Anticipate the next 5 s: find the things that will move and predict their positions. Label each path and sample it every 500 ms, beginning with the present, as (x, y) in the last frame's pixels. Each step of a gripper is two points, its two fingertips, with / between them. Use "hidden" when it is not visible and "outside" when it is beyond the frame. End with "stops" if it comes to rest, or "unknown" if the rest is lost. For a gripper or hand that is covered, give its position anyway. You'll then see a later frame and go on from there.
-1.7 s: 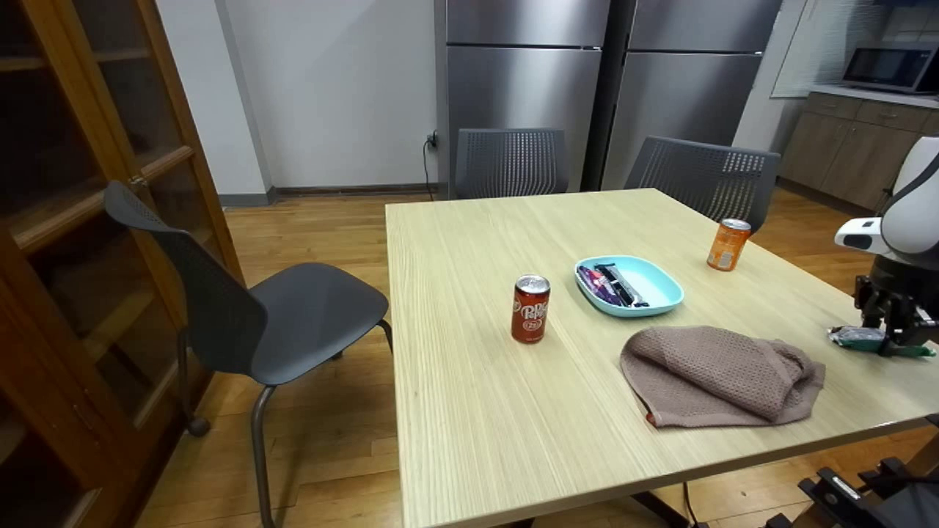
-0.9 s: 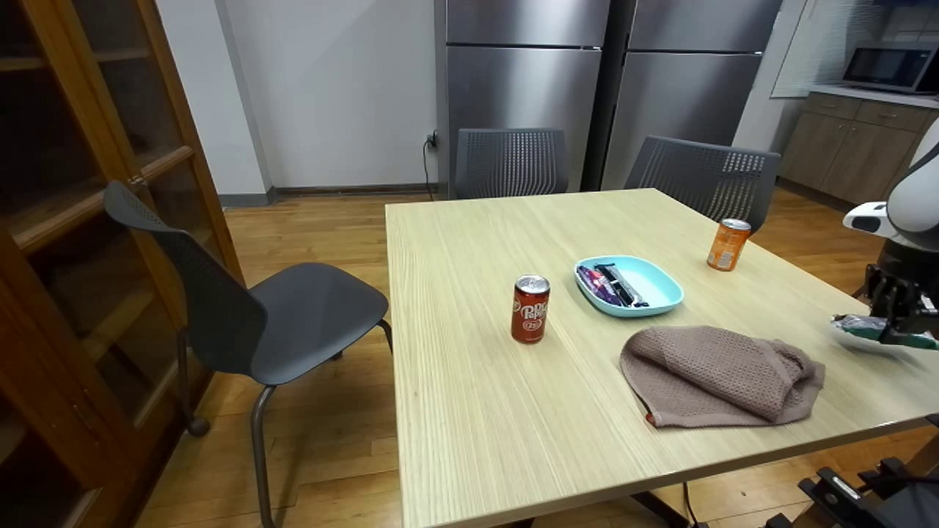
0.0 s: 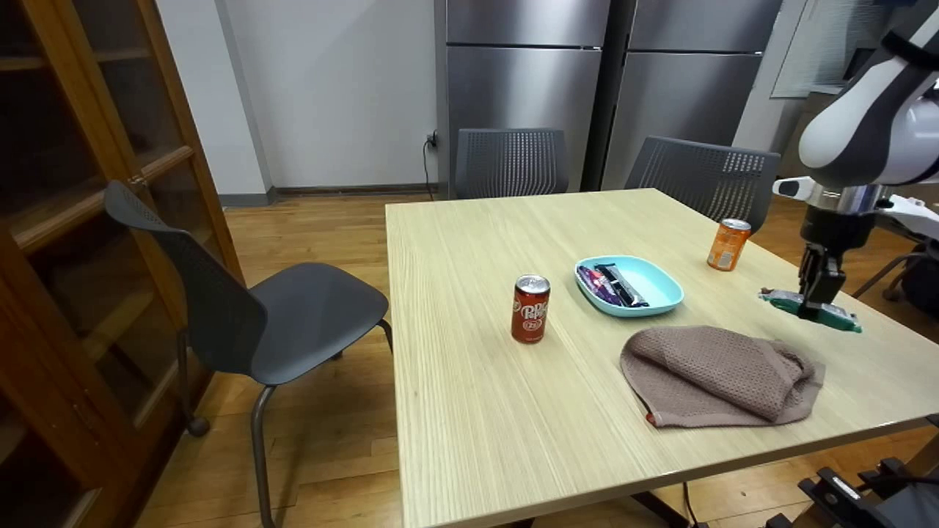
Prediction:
green wrapped snack bar: (811, 309) (760, 282) (708, 254) (670, 249) (649, 260) (646, 270) (648, 276) stops
gripper: (802, 308)/(807, 318) (751, 285)/(750, 291) (703, 254)/(696, 257) (670, 250)/(659, 250) (649, 264)/(636, 264) (647, 275)/(635, 275) (650, 278)/(637, 279) (665, 276)/(638, 282) (675, 271)/(647, 279) (693, 263)/(669, 275) (698, 264)/(676, 277)

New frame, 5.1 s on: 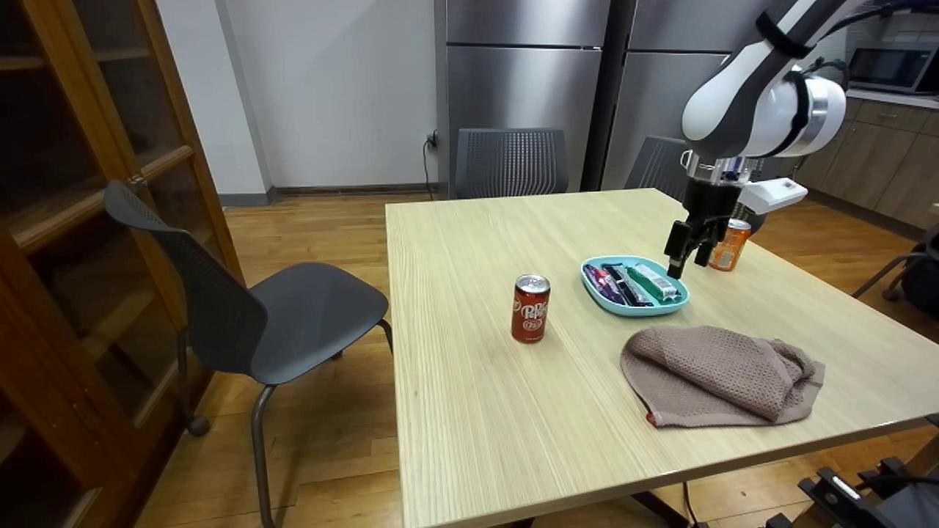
gripper: (698, 264)/(676, 277) (696, 279)/(674, 292) (696, 302)/(680, 317) (701, 316)/(693, 334) (702, 332)/(698, 351) (707, 332)/(703, 350) (712, 327)/(708, 344) (711, 338)/(709, 348) (709, 345)/(709, 345) (710, 341)/(708, 346) (708, 325)/(705, 339)

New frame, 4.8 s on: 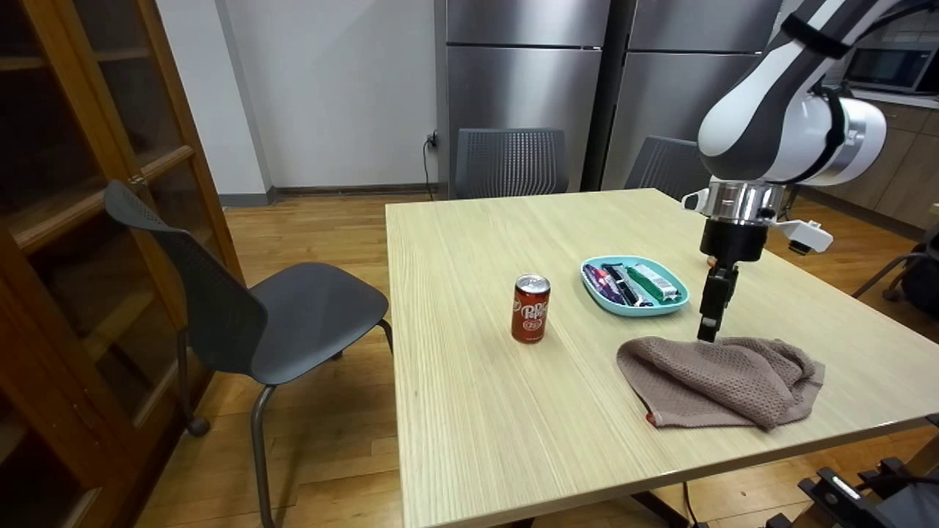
gripper: (709, 329)/(707, 340) (710, 325)/(707, 342) (715, 339)/(712, 357) (712, 350)/(711, 369) (710, 359)/(709, 371) (711, 361)/(710, 371) (710, 358)/(710, 365) (715, 344)/(713, 362) (720, 343)/(717, 362) (717, 346)/(715, 366) (715, 356)/(713, 377)

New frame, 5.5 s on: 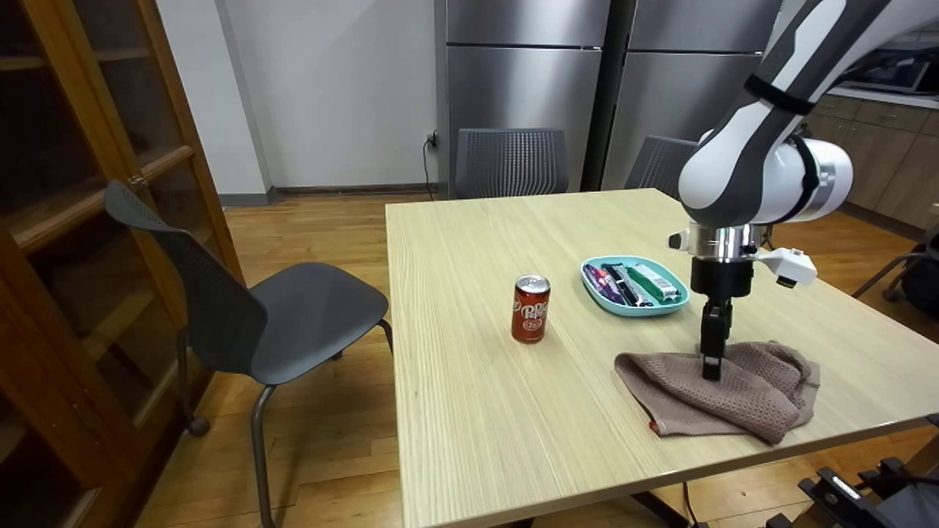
brown waffle-weave towel: (720, 392) (719, 397) (719, 397) (711, 392) (701, 385) (699, 382) (689, 367) (677, 346) (671, 328) (666, 304) (661, 283)
gripper: (714, 360)/(712, 377) (711, 368)/(711, 372) (711, 367)/(711, 371) (705, 358)/(705, 359) (697, 344)/(697, 345) (699, 338)/(699, 339) (697, 326)/(697, 327) (698, 302)/(698, 303) (697, 286)/(697, 287) (687, 258)/(687, 259) (680, 231)/(679, 232)

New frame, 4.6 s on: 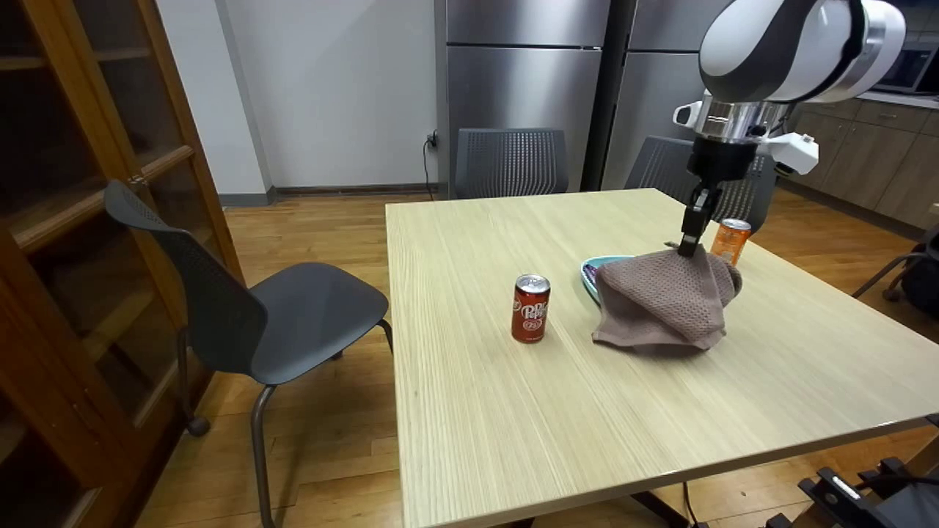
brown waffle-weave towel: (665, 299) (660, 279) (655, 271) (646, 272) (639, 276) (638, 283) (641, 285) stops
gripper: (685, 253)/(685, 254) (678, 227)/(677, 227) (663, 222)/(662, 223) (642, 224)/(641, 225) (631, 228)/(629, 228) (625, 248)/(624, 248) (626, 250)/(624, 251) (639, 243)/(638, 244) (643, 249)/(635, 252) (643, 242)/(620, 251) (643, 252)/(617, 265)

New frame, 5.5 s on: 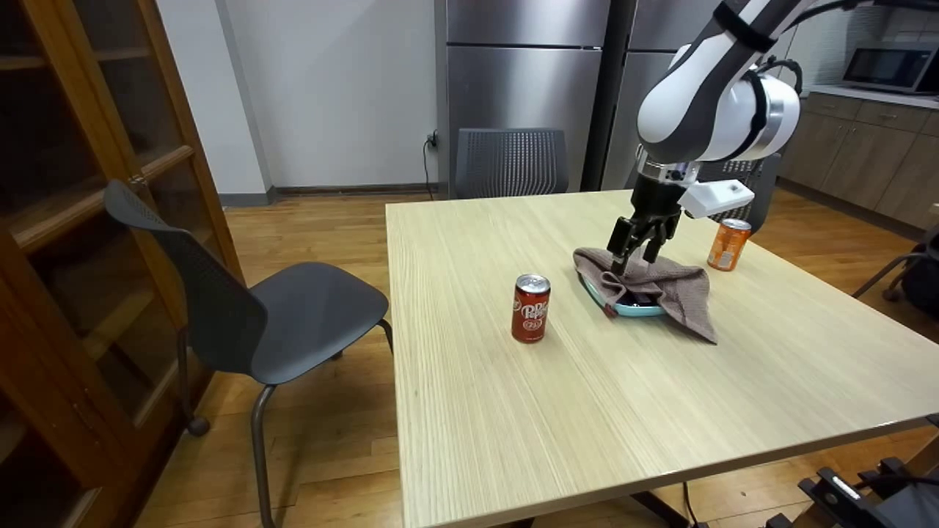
gripper: (645, 260)/(618, 273) (641, 266)/(613, 274) (641, 269)/(614, 278) (640, 282)/(614, 295) (628, 284)/(602, 298) (622, 287)/(597, 300) (627, 282)/(600, 296) (627, 285)/(600, 300) (618, 295)/(606, 302) (613, 297)/(611, 298) (615, 297)/(613, 298)

